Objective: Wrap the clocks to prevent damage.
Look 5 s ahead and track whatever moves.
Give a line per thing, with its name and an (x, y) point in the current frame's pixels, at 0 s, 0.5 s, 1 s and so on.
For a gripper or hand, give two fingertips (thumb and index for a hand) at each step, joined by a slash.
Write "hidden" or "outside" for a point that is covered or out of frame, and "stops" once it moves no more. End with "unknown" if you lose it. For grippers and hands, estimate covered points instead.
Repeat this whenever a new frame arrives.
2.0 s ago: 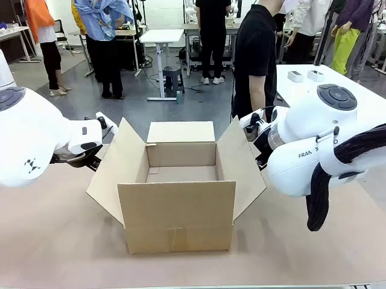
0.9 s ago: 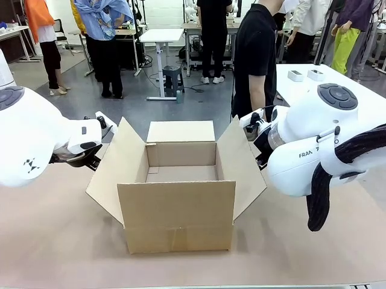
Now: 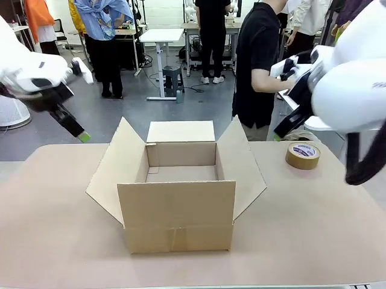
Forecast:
small white clock: hidden (315, 75) (316, 75) (317, 75) (338, 78) (338, 83) (338, 89) stops
small white clock: hidden hidden hidden (296, 76) (296, 76) (296, 76) (296, 76) (299, 76) (305, 75) (311, 77) (319, 84)
hand on the left: (303, 79)/(308, 81) (324, 64)/(329, 67) (323, 69)/(328, 70) (321, 74)/(327, 73) (344, 75)/(350, 76) (333, 73)/(339, 74) (323, 72)/(328, 73) (319, 72)/(324, 73) (318, 73)/(325, 75) (319, 75)/(327, 78) (328, 81)/(337, 83)
robot's left gripper: (87, 140)/(73, 124) (73, 126)/(60, 106) (69, 127)/(56, 109) (10, 109)/(13, 97) outside/(5, 95) outside/(2, 99) outside/(4, 99) outside/(3, 99) (3, 112)/(5, 109) outside outside
robot's right gripper: (298, 122)/(277, 138) (326, 107)/(302, 127) (321, 111)/(299, 129) (346, 103)/(337, 117) (357, 100)/(354, 111) (360, 101)/(356, 112) (359, 101)/(355, 112) (360, 101)/(355, 113) (354, 110)/(353, 112) (354, 116)/(354, 117) (355, 118)/(355, 118)

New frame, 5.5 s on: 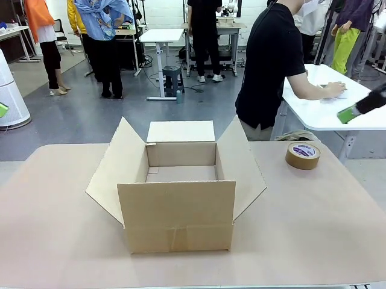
hand on the left: (338, 86)/(346, 87) (352, 93)/(359, 95) (367, 99)/(372, 103) (382, 106)/(385, 111) (381, 104)/(385, 107) (372, 91)/(379, 93) outside outside outside outside outside
hand on the right: (305, 75)/(308, 73) outside outside outside (346, 76)/(353, 78) outside outside outside outside outside outside
robot's left gripper: (6, 113)/(6, 113) (49, 116)/(49, 116) (70, 125)/(70, 125) (72, 128)/(72, 128) (104, 135)/(103, 135) (126, 152)/(125, 152) (114, 158)/(114, 158) (102, 172)/(102, 172) (108, 181)/(108, 181) stops
robot's right gripper: (340, 119)/(340, 119) (271, 113)/(270, 113) (260, 124)/(260, 125) (259, 125)/(259, 125) (240, 147)/(240, 147) (239, 150)/(239, 150) (242, 159)/(242, 159) (255, 179)/(254, 179) (250, 181)/(249, 181) (250, 187)/(249, 187) (250, 186)/(249, 186)

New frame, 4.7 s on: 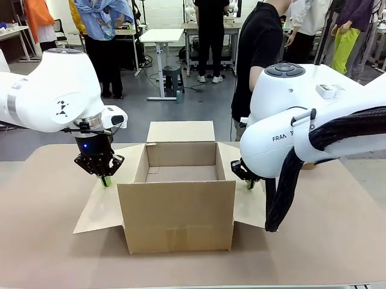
hand on the left: outside outside (320, 90)/(324, 92) (349, 80)/(354, 84) (365, 89)/(370, 92) (364, 93)/(371, 97) (355, 84)/(362, 89) (342, 80)/(349, 88) (343, 89)/(351, 92) (341, 93)/(349, 93) (336, 94)/(342, 96)
hand on the right: outside outside (291, 66)/(296, 65) (309, 65)/(314, 65) (320, 71)/(326, 71) (321, 74)/(327, 74) (323, 73)/(330, 72) (327, 80)/(337, 79) (322, 83)/(332, 82) (321, 85)/(331, 83) (323, 86)/(334, 84)

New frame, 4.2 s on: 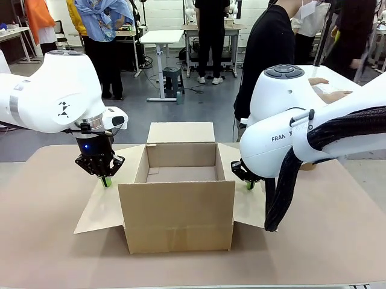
hand on the left: (344, 92)/(353, 92) (339, 93)/(346, 94) (334, 94)/(340, 97) (332, 91)/(337, 94) (335, 81)/(339, 85) (329, 80)/(336, 84) (329, 82)/(336, 85) (332, 83)/(339, 86) (334, 83)/(341, 87) (340, 83)/(348, 88) (338, 86)/(345, 91)
hand on the right: (320, 84)/(329, 82) (322, 85)/(332, 84) (324, 86)/(335, 85) (324, 86)/(335, 84) (321, 82)/(330, 80) outside (311, 82)/(316, 81) (314, 82)/(320, 80) (318, 81)/(328, 79) (322, 81)/(333, 80) (319, 83)/(329, 82)

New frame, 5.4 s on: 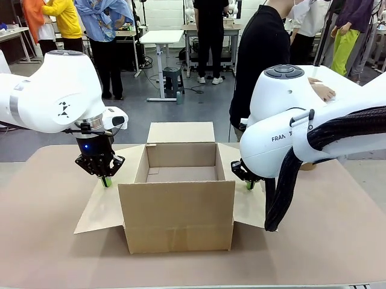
clear bubble wrap sheet: (323, 93) (320, 94) (320, 94) (319, 94) (315, 92) (309, 90) hidden hidden (193, 103) (189, 132) (184, 161)
hand on the left: (330, 91)/(335, 95) (328, 93)/(333, 96) (328, 93)/(333, 96) (327, 93)/(332, 97) (324, 91)/(328, 95) (296, 88)/(301, 92) (248, 87)/(252, 93) (214, 86)/(211, 96) (185, 87)/(177, 99) (175, 97)/(169, 107) (165, 108)/(161, 115)
hand on the right: (314, 84)/(322, 82) (312, 85)/(318, 82) (312, 85)/(318, 82) (312, 85)/(318, 82) (310, 83)/(317, 80) (289, 80)/(295, 79) (253, 82)/(257, 86) (231, 85)/(233, 92) (214, 90)/(213, 99) (215, 96)/(215, 104) (215, 102)/(216, 110)

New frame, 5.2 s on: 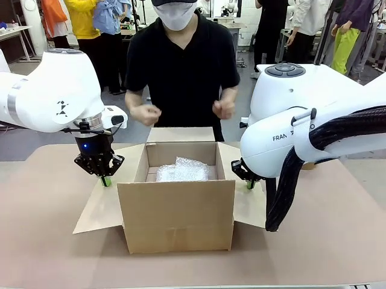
hand on the left: (160, 112)/(157, 119) (153, 136)/(151, 144) (153, 136)/(151, 144) (156, 134)/(154, 143) (157, 133)/(155, 141) (158, 128)/(157, 136) (158, 123)/(156, 131) (169, 115)/(168, 117) (168, 160)/(149, 176) (172, 168)/(153, 187) (173, 171)/(155, 189)
hand on the right: (215, 104)/(217, 113) (225, 138)/(227, 146) (226, 138)/(228, 146) (229, 138)/(230, 146) (233, 138)/(234, 146) (213, 125)/(215, 134) (209, 121)/(207, 129) (192, 138)/(194, 144) (187, 142)/(192, 148) (186, 141)/(192, 149) (196, 119)/(193, 123)
robot's left gripper: (108, 184)/(108, 184) (108, 184)/(108, 184) (108, 183)/(108, 183) (86, 161)/(86, 161) (35, 141)/(35, 140) (30, 156)/(30, 155) stops
robot's right gripper: (250, 186)/(249, 186) (250, 186)/(249, 186) (250, 186)/(250, 186) (275, 169)/(274, 169) (341, 153)/(341, 153) (347, 166)/(347, 166) (350, 169)/(350, 169) stops

